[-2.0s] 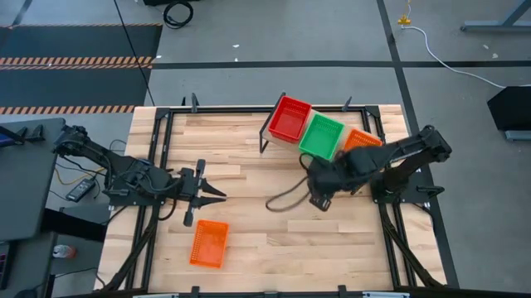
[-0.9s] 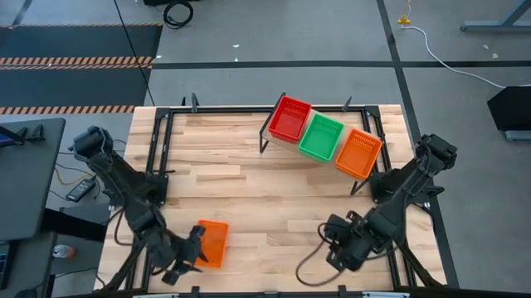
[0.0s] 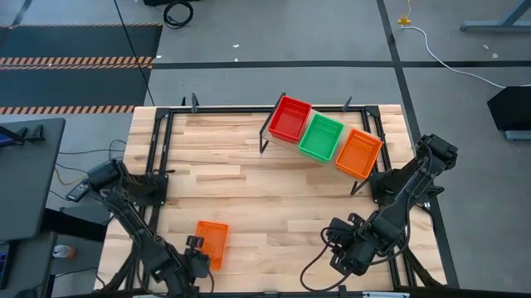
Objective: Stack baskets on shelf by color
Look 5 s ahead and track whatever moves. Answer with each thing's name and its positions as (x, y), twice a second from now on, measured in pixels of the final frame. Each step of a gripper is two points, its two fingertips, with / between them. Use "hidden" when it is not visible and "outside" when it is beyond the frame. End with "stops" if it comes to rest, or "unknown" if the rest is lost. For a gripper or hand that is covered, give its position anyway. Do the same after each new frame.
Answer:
orange plastic basket: (210, 244) (226, 227) (266, 216) (276, 240) (277, 257) (279, 264) (284, 259) (288, 247) (297, 227) (321, 180) (342, 142)
robot's left gripper: (202, 264)/(200, 274) (220, 241)/(219, 245) (254, 230)/(254, 231) (257, 242)/(257, 242) (256, 260)/(255, 260) (260, 257)/(260, 257) (269, 254)/(265, 256) (282, 225)/(275, 234) (276, 190)/(273, 201) (257, 182)/(256, 194) (249, 181)/(249, 192)
robot's right gripper: (333, 252)/(336, 244) (333, 252)/(336, 244) (332, 251)/(335, 242) (324, 247)/(325, 237) (314, 261)/(309, 251) (305, 274)/(299, 265) (302, 276)/(299, 273) (300, 274)/(300, 274) (303, 251)/(303, 250) (305, 210)/(305, 210) (336, 164)/(336, 164)

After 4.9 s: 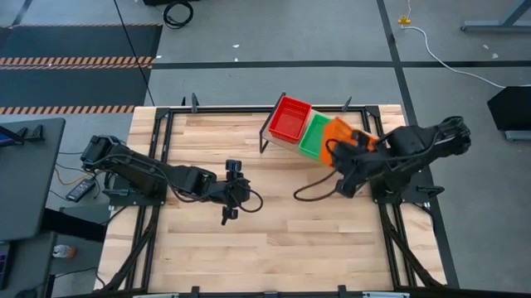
orange plastic basket: (341, 142) (348, 141) (363, 135) (362, 140) (361, 146) stops
robot's left gripper: (249, 181)/(249, 192) (248, 181)/(247, 192) (245, 181)/(244, 192) (245, 181)/(245, 191) (245, 181)/(245, 191) (245, 181)/(245, 191) (245, 181)/(245, 191) (244, 181)/(244, 191) (242, 163)/(244, 173) stops
robot's right gripper: (330, 168)/(330, 167) (336, 162)/(337, 162) (351, 152)/(351, 152) (360, 161)/(360, 161) (357, 166)/(361, 159) (351, 165)/(356, 158) (347, 166)/(352, 158) (332, 170)/(335, 162) (335, 175)/(338, 168) (344, 164)/(347, 158) (348, 169)/(351, 163)

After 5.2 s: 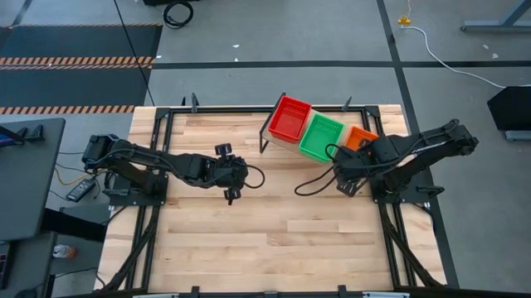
robot's left gripper: (240, 162)/(242, 172) (240, 162)/(242, 172) (240, 162)/(242, 172) (244, 156)/(247, 165) (246, 163)/(249, 174) (223, 170)/(223, 171) (221, 181)/(221, 181) stops
robot's right gripper: (346, 172)/(349, 167) (346, 174)/(349, 168) (344, 173)/(347, 167) (330, 172)/(333, 166) (314, 172)/(315, 165) (313, 181)/(313, 181) (327, 194)/(327, 194) (334, 206)/(334, 206) (341, 188)/(341, 188) (353, 184)/(353, 183) (363, 175)/(363, 175)

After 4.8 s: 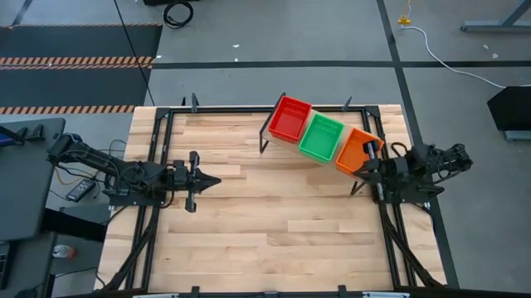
robot's left gripper: (221, 181)/(221, 181) (221, 180)/(221, 180) (221, 180)/(221, 180) (222, 178)/(222, 179) (222, 185)/(222, 185) (210, 179)/(210, 179) stops
robot's right gripper: (352, 173)/(352, 172) (368, 166)/(368, 165) (361, 167)/(360, 167) (355, 154)/(355, 153) stops

